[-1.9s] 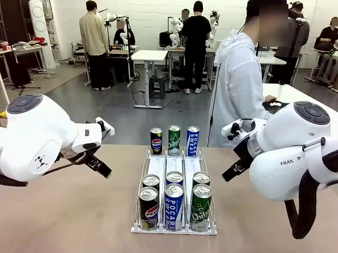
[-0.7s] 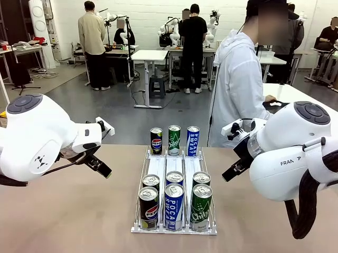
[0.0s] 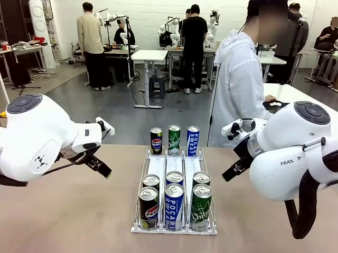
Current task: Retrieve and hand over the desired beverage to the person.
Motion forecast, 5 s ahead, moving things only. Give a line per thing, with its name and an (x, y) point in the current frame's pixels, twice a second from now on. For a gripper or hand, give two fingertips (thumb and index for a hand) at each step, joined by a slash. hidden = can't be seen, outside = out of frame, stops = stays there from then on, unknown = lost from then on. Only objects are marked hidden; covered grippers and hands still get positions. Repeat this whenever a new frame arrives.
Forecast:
black serving tray: (292, 114) hidden hidden (292, 114) (286, 112) (279, 109) (272, 106) (256, 107) (221, 107) (205, 105) (190, 103)
hand on the left: outside outside outside (308, 123)/(309, 126) (299, 119)/(300, 123) (287, 115)/(289, 119) (271, 110)/(273, 115) (232, 106)/(234, 111) (186, 101)/(184, 105) (169, 98)/(168, 103) (151, 95)/(151, 100)
hand on the right: (272, 101)/(276, 99) outside outside outside outside outside (268, 95)/(273, 95) (269, 98)/(271, 103) (250, 103)/(251, 108) (240, 100)/(240, 106) (229, 98)/(229, 104)
robot's left gripper: (109, 176)/(92, 164) (110, 150)/(93, 135) (107, 108)/(88, 87) (108, 112)/(90, 95) (56, 89)/(47, 92) (28, 80)/(18, 87) stops
robot's right gripper: (243, 167)/(226, 178) (255, 137)/(235, 150) (271, 92)/(247, 109) (273, 98)/(249, 111) (316, 101)/(303, 95) outside stops

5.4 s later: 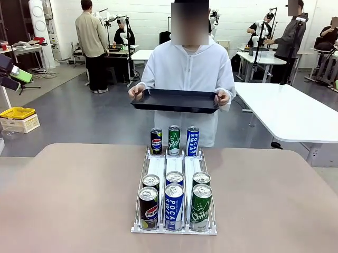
black serving tray: (177, 101) (172, 103) (170, 104) (171, 105) (172, 106) (173, 106) stops
blue Pocari Sweat can: (193, 141) (193, 141) (193, 141) (193, 141) (193, 141) (193, 141) (193, 141) (193, 139) (194, 122) (200, 85) (200, 84)
hand on the left: (137, 92)/(138, 98) (130, 95)/(130, 101) (128, 96)/(128, 104) (129, 98)/(130, 105) (132, 99)/(132, 106) (134, 101)/(135, 107) (136, 102)/(137, 108) stops
hand on the right: (220, 96)/(220, 103) (215, 96)/(215, 104) (212, 97)/(212, 104) (212, 98)/(211, 105) (207, 101)/(210, 108) (200, 106)/(209, 113) (193, 113)/(207, 120) (188, 124)/(200, 131) (189, 106)/(202, 113) (195, 66)/(209, 74) (195, 65)/(210, 73)

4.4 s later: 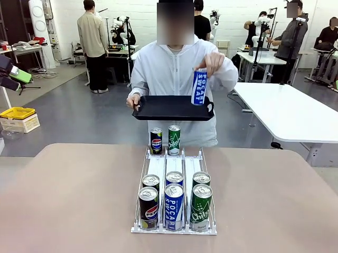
blue Pocari Sweat can: (199, 87) (201, 81) (198, 96) (196, 112) (194, 128) (192, 141) stops
hand on the right: (195, 69)/(209, 76) (195, 62)/(211, 70) (194, 77)/(208, 85) (198, 89)/(209, 96) (202, 101)/(210, 107) (205, 109)/(209, 115) (204, 109)/(207, 114) (206, 109)/(209, 114) (211, 108)/(214, 114) (213, 107)/(217, 112) (213, 107)/(217, 111)
robot's left gripper: (30, 81)/(19, 88) (30, 81)/(19, 88) (30, 81)/(19, 88) (29, 81)/(19, 88) (30, 81)/(19, 88) (30, 81)/(19, 88) (61, 95)/(49, 96) (151, 162)/(127, 154) (180, 170)/(148, 165) (176, 163)/(145, 158) (176, 164)/(145, 158)

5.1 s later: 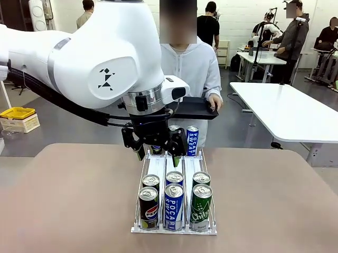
robot's left gripper: (176, 164)/(145, 158) (176, 164)/(145, 158) (176, 164)/(145, 158) (177, 172)/(146, 166) (186, 180)/(153, 177) (186, 180)/(153, 180) (186, 183)/(153, 183) (189, 194)/(157, 192) (191, 199)/(159, 194) (190, 199)/(158, 193) (188, 195)/(157, 190)

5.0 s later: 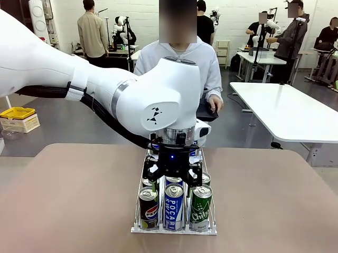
black serving tray: (176, 110) (176, 110) (176, 110) (177, 109) (177, 109) (177, 108) (177, 106) (176, 108) (175, 110) (174, 124) (172, 128)
blue Pocari Sweat can: (174, 207) (174, 207) (173, 207) (173, 206) (173, 205) (170, 180) (177, 139) (179, 132) (181, 126) stops
blue Pocari Sweat can: (174, 193) (174, 193) (174, 193) (174, 193) (174, 193) (176, 202) (175, 207) stops
hand on the left: outside outside outside outside outside (139, 100)/(139, 106) (139, 100)/(139, 106) (136, 99)/(135, 108) (134, 98)/(130, 110) (128, 109)/(123, 122) (125, 113)/(120, 127)
hand on the right: (213, 109)/(218, 113) (213, 109)/(218, 113) (213, 109)/(218, 113) (213, 108)/(218, 113) (213, 108)/(218, 113) (214, 106)/(218, 111) (215, 103)/(218, 109) (217, 102)/(219, 110) (220, 100)/(220, 112) (223, 109)/(224, 126) (224, 110)/(224, 131)
robot's left gripper: (188, 195)/(157, 190) (188, 196)/(157, 191) (176, 198)/(169, 196) (183, 197)/(164, 194) (184, 194)/(165, 191) (182, 166)/(161, 163) (190, 122)/(166, 121) (194, 104)/(171, 105) stops

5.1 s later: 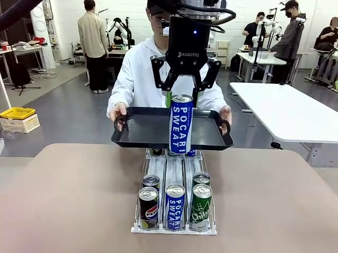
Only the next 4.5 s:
black serving tray: (172, 129) (172, 130) (172, 130) (173, 130) (174, 129) (173, 129) (173, 130) (174, 128) (175, 119) (174, 106)
blue Pocari Sweat can: (181, 124) (181, 125) (176, 119) (170, 110) (175, 108) (176, 113) (177, 118) (178, 116) (178, 109) (177, 97)
hand on the left: (125, 114)/(120, 128) (124, 116)/(119, 130) (124, 116)/(120, 130) (125, 116)/(122, 129) (124, 115)/(123, 127) (124, 116)/(123, 127) (123, 116)/(123, 127) (125, 115)/(124, 126) (127, 108)/(126, 118) (131, 97)/(130, 106)
hand on the right: (224, 110)/(224, 131) (226, 110)/(224, 131) (226, 111)/(224, 133) (228, 112)/(226, 133) (230, 111)/(228, 132) (229, 111)/(227, 133) (228, 112)/(227, 133) (228, 110)/(227, 132) (226, 106)/(226, 123) (217, 98)/(219, 109)
robot's left gripper: (194, 106)/(171, 106) (194, 106)/(171, 106) (188, 105)/(166, 104) (182, 95)/(163, 95) (185, 96)/(168, 96) (186, 104)/(170, 104) (189, 103)/(165, 103) (190, 103)/(164, 102) (196, 96)/(168, 96) (199, 64)/(165, 64)

